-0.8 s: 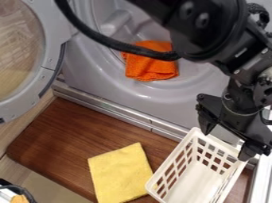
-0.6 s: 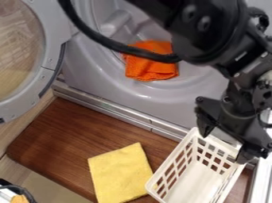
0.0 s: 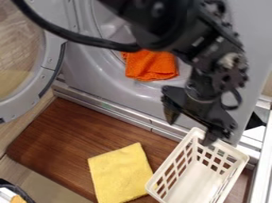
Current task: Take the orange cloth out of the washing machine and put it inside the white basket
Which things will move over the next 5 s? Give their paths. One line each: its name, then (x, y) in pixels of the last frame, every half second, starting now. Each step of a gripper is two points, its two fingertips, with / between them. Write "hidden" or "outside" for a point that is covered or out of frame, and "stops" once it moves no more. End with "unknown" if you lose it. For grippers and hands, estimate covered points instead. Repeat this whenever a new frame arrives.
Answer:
orange cloth: (150, 61) (150, 61) (150, 61) (150, 60) (152, 60) (156, 63) (160, 65) (166, 70) (185, 94) (194, 131) (200, 152)
black robot gripper: (170, 124)/(205, 145) (147, 98)/(180, 113) (131, 79)/(162, 88) (129, 71)/(157, 77) (132, 66)/(155, 71) (140, 68)/(157, 72) (147, 70)/(159, 73) (159, 75)/(167, 77) (190, 105)/(199, 107) (195, 138)/(205, 141) (203, 166)/(212, 169)

